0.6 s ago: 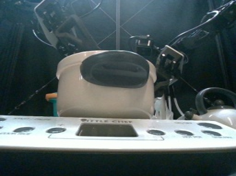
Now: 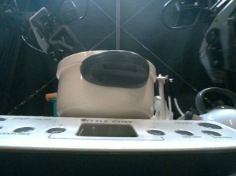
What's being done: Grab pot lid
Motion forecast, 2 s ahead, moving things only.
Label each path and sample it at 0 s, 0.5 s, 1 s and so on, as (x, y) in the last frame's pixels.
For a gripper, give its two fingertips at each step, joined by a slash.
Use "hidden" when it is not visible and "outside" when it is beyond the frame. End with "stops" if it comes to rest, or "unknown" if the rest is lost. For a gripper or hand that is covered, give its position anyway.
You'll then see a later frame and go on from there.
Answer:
left gripper: (90, 60)/(79, 73) (85, 63)/(75, 77) (83, 66)/(73, 79) (80, 62)/(70, 76) (76, 65)/(66, 79)

